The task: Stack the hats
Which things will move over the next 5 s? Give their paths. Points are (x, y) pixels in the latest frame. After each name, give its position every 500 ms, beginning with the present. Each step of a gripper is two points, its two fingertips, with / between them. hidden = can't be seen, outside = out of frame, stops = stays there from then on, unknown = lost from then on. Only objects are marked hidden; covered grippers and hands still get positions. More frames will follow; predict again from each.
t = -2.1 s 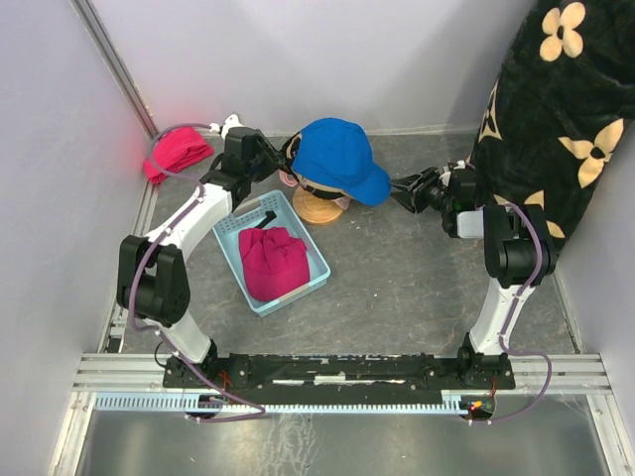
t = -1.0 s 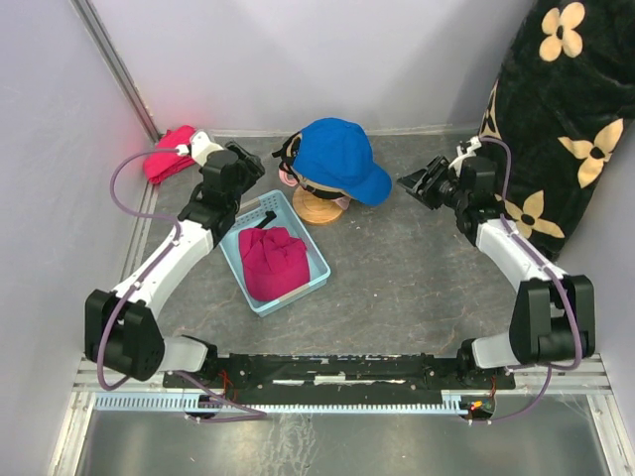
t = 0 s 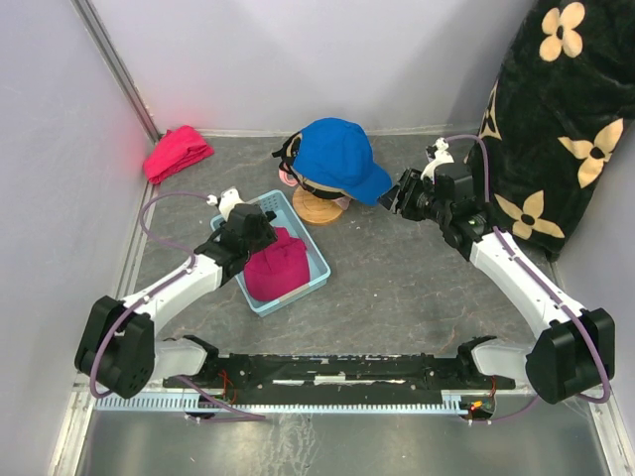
magenta baseball cap: (274, 262) (274, 262) (272, 251) (270, 239) (269, 226) (273, 213) (277, 200) (279, 192) stops
robot's left gripper: (255, 237)/(272, 229) (258, 246)/(275, 238) (270, 245)/(270, 245) (262, 219)/(262, 219) (255, 206)/(255, 206) (254, 189)/(254, 189) (257, 175)/(257, 175) (262, 172)/(262, 172) stops
robot's right gripper: (379, 199)/(391, 203) (379, 199)/(391, 202) (379, 199)/(391, 202) (380, 198)/(392, 200) (371, 200)/(384, 203) (348, 215)/(357, 218) (307, 249)/(317, 248) (287, 259)/(298, 256) (280, 250)/(291, 247) (276, 240)/(286, 237) (286, 226)/(289, 225)

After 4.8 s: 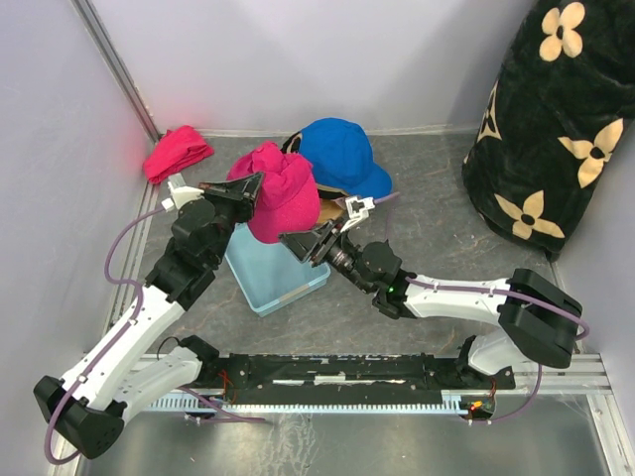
magenta baseball cap: (278, 191) (282, 182) (284, 165) (299, 126) (301, 102) (311, 90) (317, 89) (317, 95) (318, 98) (319, 100) (318, 105)
robot's left gripper: (261, 173)/(261, 173) (261, 174)/(261, 174) (258, 153)/(258, 153) (257, 135)/(260, 129) (242, 136)/(251, 124) (237, 157)/(253, 138) (242, 163)/(263, 142) (249, 144)/(273, 129) (255, 141)/(281, 130) (258, 138)/(285, 127) (267, 128)/(280, 123)
robot's right gripper: (279, 233)/(286, 231) (295, 215)/(296, 215) (311, 164)/(311, 164) (329, 128)/(329, 128) (335, 103)/(335, 103) (347, 93)/(347, 93) (355, 89)/(355, 89) (355, 97)/(355, 97) (355, 99)/(355, 99) (354, 101)/(354, 101) (353, 104)/(353, 104)

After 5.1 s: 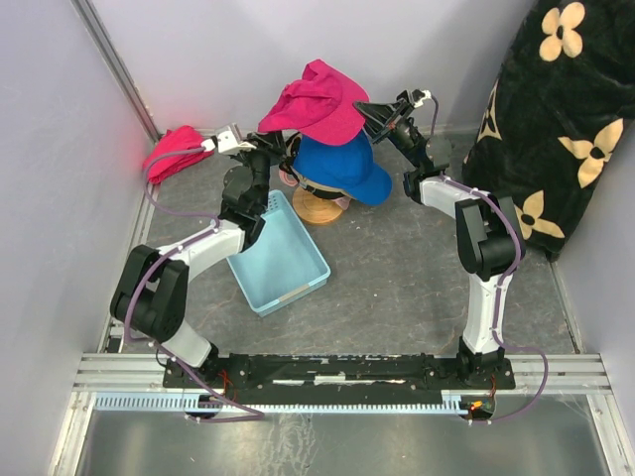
magenta baseball cap: (317, 105) (318, 109) (329, 117) (335, 124) (336, 130) (337, 134) stops
robot's left gripper: (268, 126)/(277, 122) (264, 118)/(267, 117) (280, 123)/(285, 123) (287, 132)/(292, 132) (285, 142)/(290, 142) (287, 150)/(290, 151) (268, 156)/(294, 154) (268, 153)/(296, 154) (267, 141)/(294, 144) (278, 140)/(302, 146) (278, 137)/(300, 144)
robot's right gripper: (353, 105)/(353, 105) (352, 100)/(352, 100) (370, 120)/(370, 120) (376, 132)/(376, 132) (376, 138)/(376, 138) (376, 146)/(376, 146) stops

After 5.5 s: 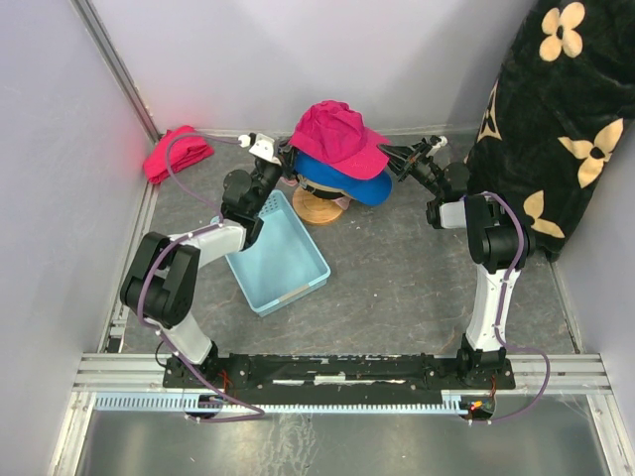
magenta baseball cap: (338, 137) (337, 139) (340, 146) stops
robot's left gripper: (297, 137)/(298, 137) (291, 140)/(291, 140) (295, 148)/(295, 148) (294, 155)/(294, 155) (294, 157)/(294, 157) (294, 155)/(294, 155) (295, 152)/(295, 152) (296, 151)/(296, 151) (295, 151)/(295, 151) (294, 151)/(294, 151) (285, 151)/(298, 154)
robot's right gripper: (376, 149)/(376, 149) (376, 149)/(376, 149) (379, 156)/(379, 156) (381, 159)/(381, 159) (380, 163)/(380, 163) (381, 166)/(381, 166) (381, 169)/(381, 169) (381, 170)/(381, 170) (389, 179)/(387, 184) (400, 169)/(399, 175) (399, 140)/(402, 148)

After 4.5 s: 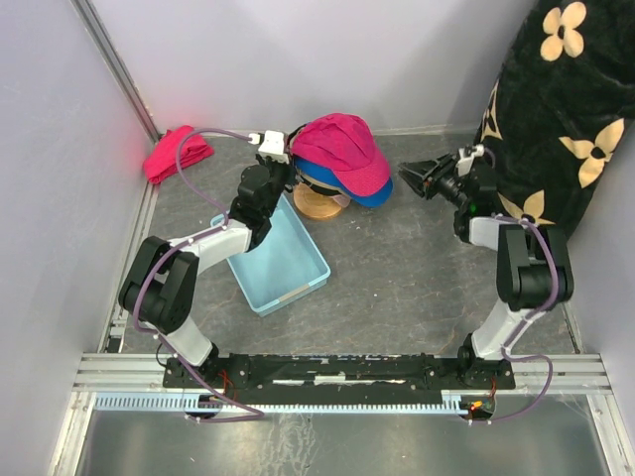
robot's left gripper: (294, 151)/(295, 151) (285, 152)/(298, 154) (283, 157)/(296, 159) (273, 175)/(291, 175) (265, 181)/(281, 176) (283, 193)/(296, 189) (306, 200)/(318, 196) (308, 195)/(320, 189) (305, 192)/(318, 186) (303, 193)/(317, 187) (300, 195)/(315, 188)
robot's right gripper: (401, 165)/(401, 172) (398, 138)/(401, 145) (376, 117)/(381, 123) (376, 104)/(383, 110) (372, 101)/(379, 106) (365, 95)/(371, 100) (353, 105)/(358, 109) (345, 120)/(349, 124) (347, 119)/(351, 123) (349, 108)/(355, 112) (356, 100)/(364, 104)

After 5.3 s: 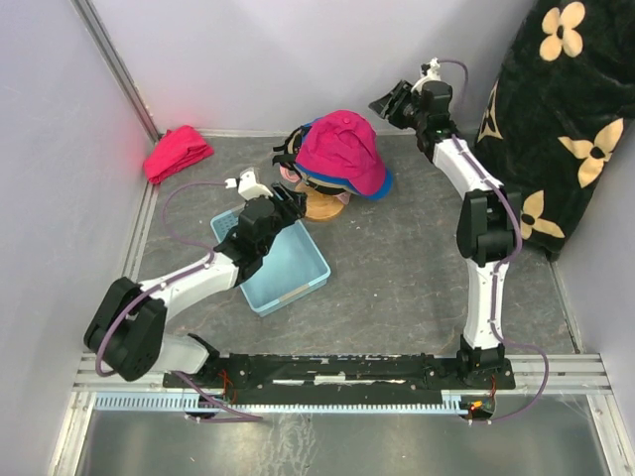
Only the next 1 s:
robot's left gripper: (289, 201)/(304, 194) (253, 207)/(271, 200) (225, 210)/(245, 202)
robot's right gripper: (372, 105)/(382, 110) (404, 119)/(421, 124) (411, 189)/(438, 193)

